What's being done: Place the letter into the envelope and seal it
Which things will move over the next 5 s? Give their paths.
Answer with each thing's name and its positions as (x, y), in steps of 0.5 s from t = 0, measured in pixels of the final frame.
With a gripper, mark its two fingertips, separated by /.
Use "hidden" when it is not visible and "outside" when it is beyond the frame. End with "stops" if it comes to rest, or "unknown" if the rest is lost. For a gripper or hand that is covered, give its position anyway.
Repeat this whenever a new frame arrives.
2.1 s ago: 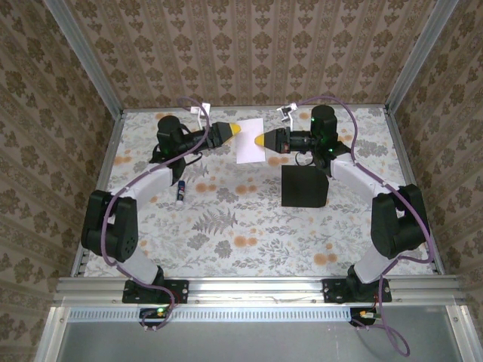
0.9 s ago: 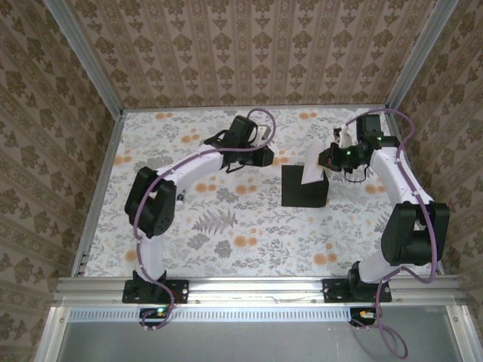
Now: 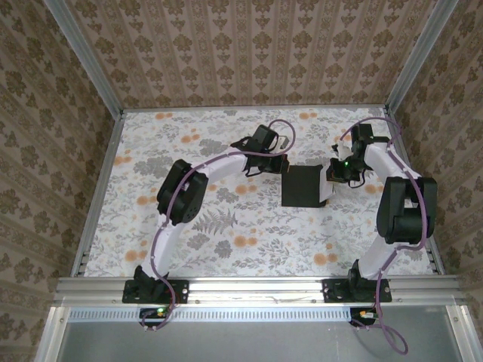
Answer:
white folded letter: (327, 182) (324, 181) (321, 180) (320, 179) (317, 177) (314, 178) (310, 181) (314, 178) (315, 177) (310, 178) (310, 178)
robot's left gripper: (287, 169)/(287, 169) (285, 175)/(285, 175) (284, 178)/(284, 178) (283, 178)/(283, 178) (283, 178)/(283, 178) (283, 178)/(283, 178) (283, 178)/(283, 178) (279, 180)/(279, 181) stops
robot's right gripper: (328, 179)/(328, 179) (327, 180)/(328, 180) (324, 177)/(325, 177) (323, 177)/(323, 177) (320, 173)/(320, 173) (319, 177)/(319, 177) (314, 181)/(314, 181) (322, 175)/(322, 175) (320, 176)/(321, 176) (314, 176)/(314, 177) (315, 178)/(316, 178)

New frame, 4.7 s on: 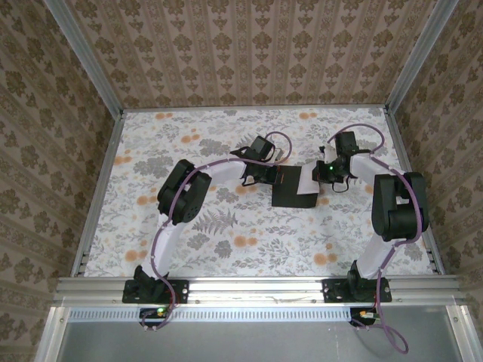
robot's right gripper: (313, 177)/(314, 177) (317, 177)/(317, 178) (318, 183)/(318, 183) (316, 181)/(317, 181) (316, 178)/(317, 178) (313, 182)/(313, 182) (308, 179)/(309, 179) (305, 183)/(306, 183) (302, 182)/(302, 182) (301, 182)/(302, 182) (303, 181)/(306, 182)

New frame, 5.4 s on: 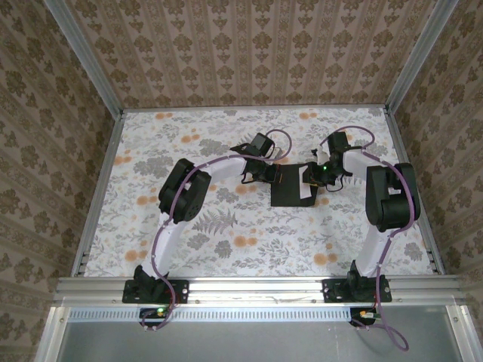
white folded letter: (300, 183) (300, 183) (300, 184) (299, 184) (297, 185) (296, 185) (294, 185) (293, 185) stops
robot's left gripper: (278, 181)/(278, 181) (278, 181)/(278, 181) (278, 181)/(278, 181) (273, 183)/(273, 183) (268, 184)/(269, 184) (271, 182)/(272, 182) (265, 177)/(270, 177) (255, 173)/(255, 173) (255, 178)/(256, 178) (260, 175)/(261, 175) (262, 175)/(262, 175)
robot's right gripper: (303, 181)/(307, 182) (305, 181)/(308, 181) (306, 182)/(307, 182) (306, 183)/(307, 183) (305, 183)/(305, 183) (300, 182)/(300, 182) (299, 182)/(300, 182) stops

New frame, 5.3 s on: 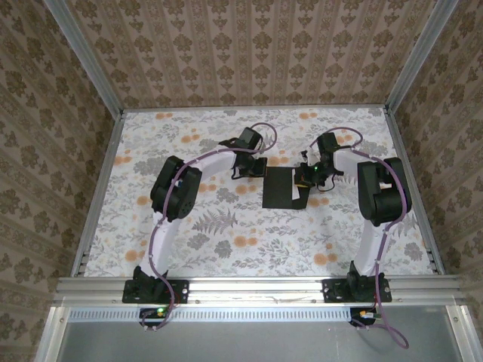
robot's right gripper: (294, 183)/(294, 183) (294, 184)/(294, 185) (296, 183)/(299, 184) (297, 185)/(300, 186) (297, 188)/(298, 189) (296, 186)/(298, 187) (298, 188)/(300, 189) (296, 192)/(297, 193) stops

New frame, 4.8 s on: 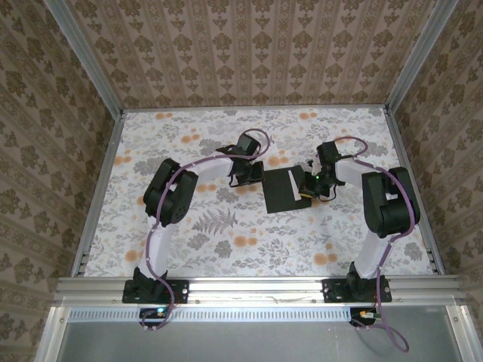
robot's left gripper: (260, 180)/(260, 180) (260, 180)/(260, 180) (260, 180)/(260, 180) (261, 176)/(262, 176) (262, 168)/(263, 168) (240, 154)/(253, 155) (186, 168)/(212, 167) (163, 186)/(190, 183) (170, 192)/(191, 191) (174, 196)/(188, 195) (175, 196)/(186, 195)
robot's right gripper: (300, 193)/(302, 193) (298, 193)/(299, 194) (295, 194)/(297, 195) (302, 184)/(305, 185) (305, 179)/(309, 181) (296, 173)/(312, 180) (278, 165)/(300, 170) (270, 164)/(292, 169) (262, 166)/(284, 170) stops

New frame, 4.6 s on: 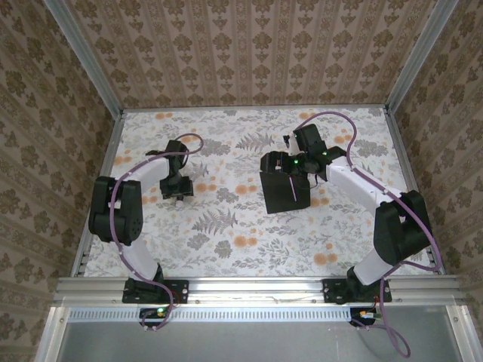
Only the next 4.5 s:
blue and white glue stick: (180, 193) (180, 193) (182, 193) (182, 193) (183, 192) (183, 192) (184, 191) (185, 191) (205, 181) (224, 170)
robot's left gripper: (174, 197)/(187, 195) (175, 196)/(186, 195) (177, 196)/(185, 195) (179, 196)/(185, 195) (180, 195)/(185, 194) (179, 194)/(189, 193) (180, 192)/(189, 192) (183, 192)/(188, 192) (191, 191)/(196, 191) (224, 170)/(228, 171)
robot's right gripper: (263, 166)/(285, 171) (263, 166)/(285, 171) (264, 167)/(286, 171) (266, 168)/(288, 173) (267, 169)/(289, 173) (267, 168)/(289, 173) (267, 169)/(290, 174) (268, 168)/(291, 173) (273, 168)/(295, 173) (276, 154)/(297, 160)

